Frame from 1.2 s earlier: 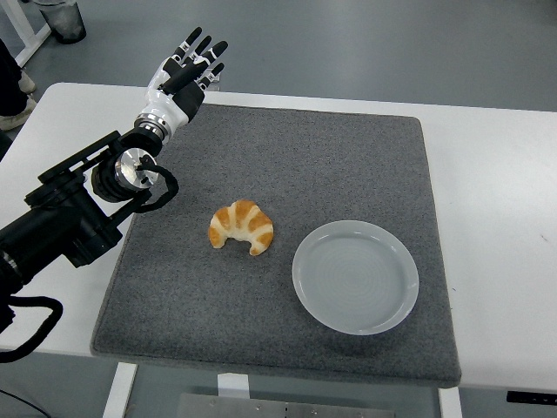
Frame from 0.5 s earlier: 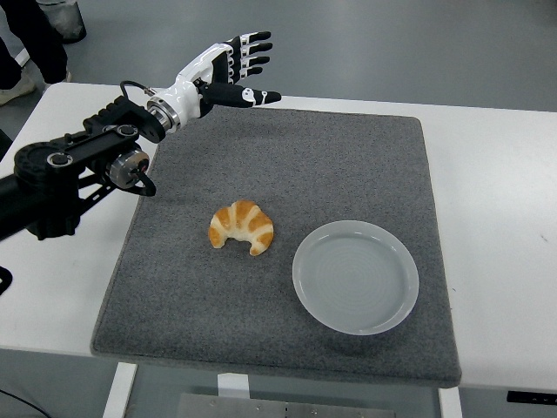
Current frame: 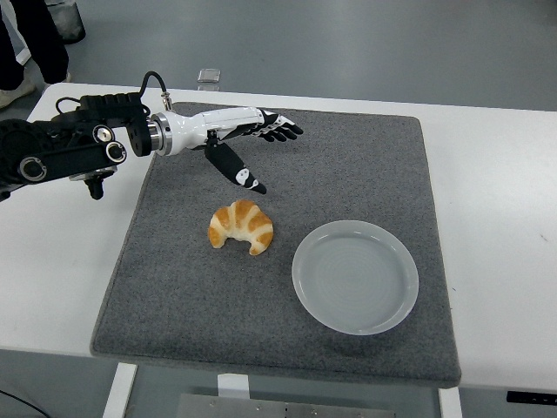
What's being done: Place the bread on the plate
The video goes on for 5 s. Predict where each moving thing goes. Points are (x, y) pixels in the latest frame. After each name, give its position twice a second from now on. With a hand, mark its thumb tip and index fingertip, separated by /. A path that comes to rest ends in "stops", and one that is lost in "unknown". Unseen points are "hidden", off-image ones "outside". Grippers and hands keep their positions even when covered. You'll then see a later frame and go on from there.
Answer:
croissant: (241, 226) (241, 226) (241, 226) (241, 226) (241, 224) (241, 217) (255, 170) (291, 86) (351, 115) (384, 215) (364, 260)
black and white robot hand: (265, 192)/(302, 132) (242, 234)/(297, 187) (237, 253)/(296, 213) (235, 257)/(287, 224) (240, 249)/(277, 234) (245, 233)/(272, 230) (262, 187)/(289, 182) (301, 106)/(331, 99) (357, 134)/(392, 132) (383, 230)/(417, 235) (362, 274)/(392, 280)

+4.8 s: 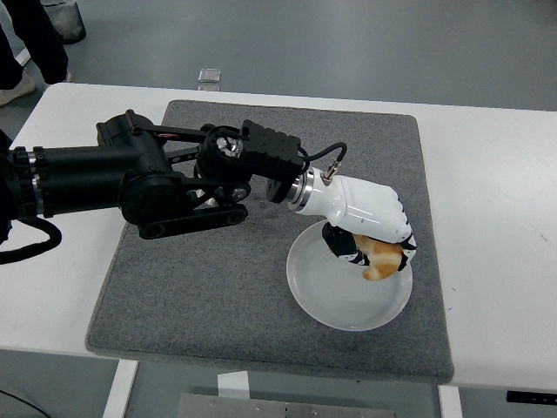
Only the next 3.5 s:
croissant: (371, 249) (355, 274) stops
black and white robot hand: (369, 263)/(399, 269) (352, 288)/(381, 295) (351, 296)/(380, 303) (346, 299)/(408, 294) (386, 251)/(477, 209) (406, 65)/(406, 39) (281, 4)/(251, 0) (188, 11)/(164, 0)

